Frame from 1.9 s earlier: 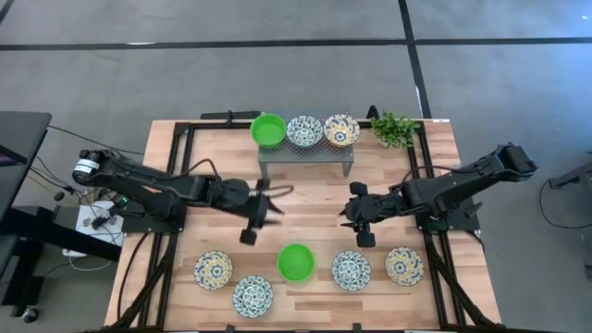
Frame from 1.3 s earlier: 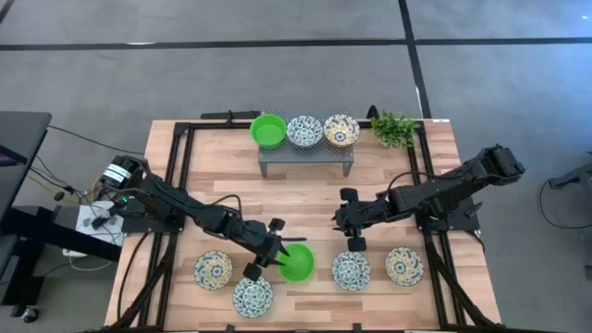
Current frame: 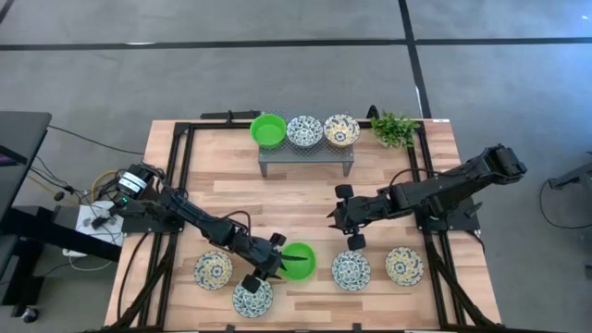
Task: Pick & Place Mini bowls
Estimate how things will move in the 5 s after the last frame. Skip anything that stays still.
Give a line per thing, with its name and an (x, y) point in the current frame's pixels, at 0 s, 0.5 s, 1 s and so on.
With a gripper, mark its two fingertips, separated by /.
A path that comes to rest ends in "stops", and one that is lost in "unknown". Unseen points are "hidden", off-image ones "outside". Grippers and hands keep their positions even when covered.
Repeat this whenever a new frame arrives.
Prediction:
green plastic bowl: (297, 262) (292, 257) (288, 226) (276, 173) (266, 127) (265, 122) (265, 127) (266, 128) (268, 133) stops
robot's left gripper: (285, 271)/(280, 278) (284, 270)/(281, 275) (285, 244)/(285, 245) (270, 162)/(270, 163) (274, 144)/(274, 145) (273, 139)/(274, 139) (271, 143)/(271, 144) (271, 142)/(272, 145) (271, 140)/(273, 147) (283, 176)/(283, 184) (277, 206)/(277, 214)
robot's right gripper: (329, 226)/(327, 218) (329, 226)/(327, 218) (329, 226)/(327, 218) (328, 223)/(326, 215) (328, 222)/(326, 215) (328, 222)/(326, 215) (328, 223)/(326, 215) (328, 223)/(326, 215) (328, 222)/(326, 215) (328, 223)/(327, 215) (339, 245)/(336, 238)

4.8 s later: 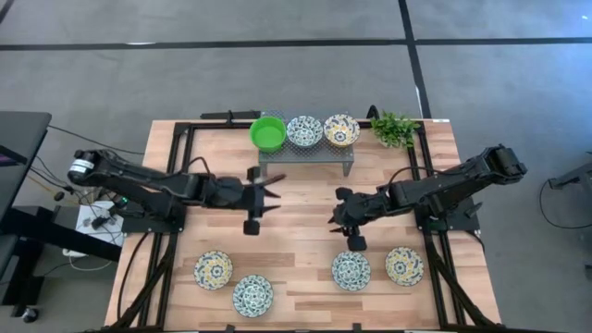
blue-green patterned bowl: (351, 270) (351, 270) (350, 269) (350, 267) (348, 267) (346, 267) (336, 256) (306, 177) (305, 139) (304, 121) (302, 126)
robot's left gripper: (280, 198)/(280, 205) (276, 211)/(275, 219) (276, 211)/(275, 218) (276, 211)/(275, 218) (276, 211)/(275, 218) (276, 211)/(275, 218) (276, 211)/(275, 218) (270, 219)/(269, 227) (273, 217)/(272, 224) (277, 212)/(277, 219) (277, 212)/(277, 219)
robot's right gripper: (330, 232)/(328, 224) (352, 255)/(350, 248) (351, 259)/(350, 252) (350, 259)/(349, 252) (348, 254)/(347, 247) (348, 254)/(347, 250) (330, 242)/(330, 241) (308, 158)/(308, 158) (324, 101)/(324, 101) (315, 113)/(315, 113) (313, 115)/(313, 115)

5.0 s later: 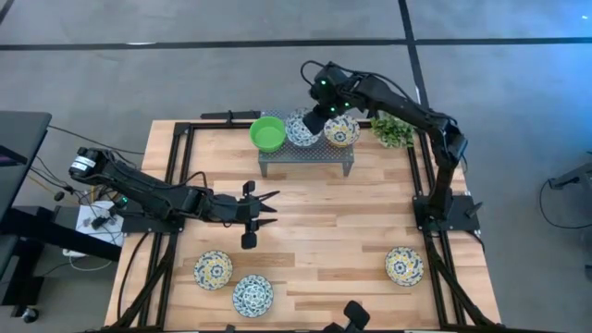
yellow patterned bowl: (404, 266) (404, 266) (404, 266) (404, 266) (404, 266) (404, 266) (404, 266) (404, 266) (404, 266) (404, 266) (392, 254)
robot's right gripper: (313, 115)/(313, 115) (315, 118)/(315, 117) (312, 117)/(314, 115) (312, 120)/(315, 116) (327, 159)/(328, 155) (364, 194)/(365, 189) (400, 232)/(401, 228) (400, 250)/(401, 242) (407, 255)/(407, 248) (409, 254)/(409, 246) (402, 248)/(402, 245)

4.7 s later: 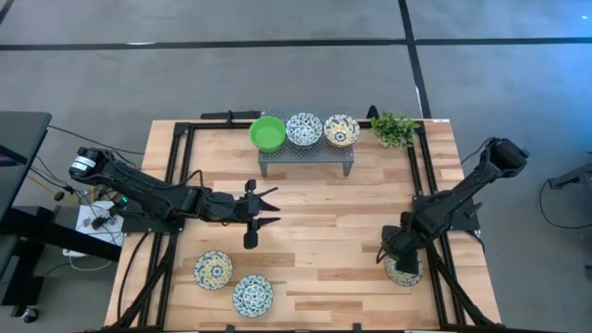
yellow patterned bowl: (403, 266) (384, 245) (366, 210) (356, 134) (350, 125) (346, 127) (344, 129) stops
robot's right gripper: (403, 254)/(404, 247) (397, 247)/(397, 246) (363, 194)/(363, 194) (371, 119)/(372, 119) (361, 119)/(361, 119) (355, 118)/(355, 117) (350, 120)/(352, 119) stops

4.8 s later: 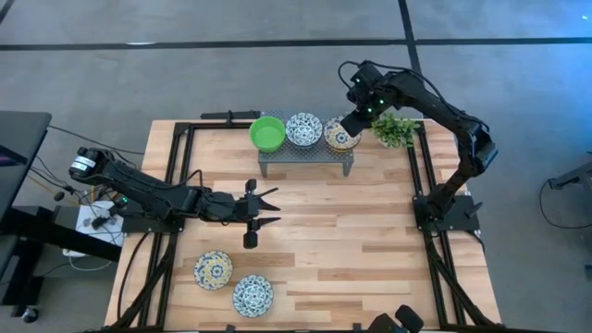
yellow patterned bowl: (213, 270) (213, 270) (213, 270) (212, 272) (211, 274) (219, 271) (231, 262) (247, 241) (261, 222) (262, 220) (267, 220)
robot's left gripper: (280, 210)/(280, 218) (280, 214)/(280, 222) (257, 236)/(257, 242) (222, 240)/(224, 250) (214, 247)/(217, 256) (203, 252)/(205, 261) (221, 249)/(221, 249) (239, 222)/(240, 222) (249, 213)/(249, 213) (250, 212)/(250, 212) (256, 212)/(257, 212)
robot's right gripper: (352, 124)/(354, 121) (351, 120)/(354, 117) (350, 155)/(351, 151) (331, 192)/(330, 187) (309, 214)/(307, 210) (298, 228)/(295, 224) (304, 245)/(299, 239) (291, 245)/(284, 238) (280, 234)/(273, 227) (283, 232)/(276, 225) (282, 228)/(277, 224)

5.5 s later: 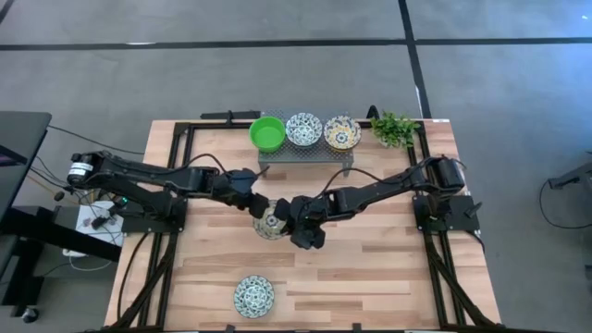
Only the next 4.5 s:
yellow patterned bowl: (271, 220) (297, 203) (322, 180) (339, 135) (345, 122) (344, 125) (344, 128) stops
robot's left gripper: (265, 205)/(268, 207) (271, 202)/(275, 205) (270, 202)/(272, 205) (270, 196)/(272, 200) (270, 196)/(272, 200) (269, 198)/(271, 201) (269, 198)/(271, 201) (269, 203)/(271, 206) (258, 247)/(257, 253) (254, 291)/(253, 297)
robot's right gripper: (281, 229)/(281, 228) (292, 228)/(292, 227) (329, 197)/(329, 196) (344, 142)/(344, 141) (341, 139)/(341, 139) (340, 145)/(340, 144) (340, 145)/(340, 141) (339, 143)/(339, 138) (333, 174)/(333, 170) (329, 228)/(327, 224)

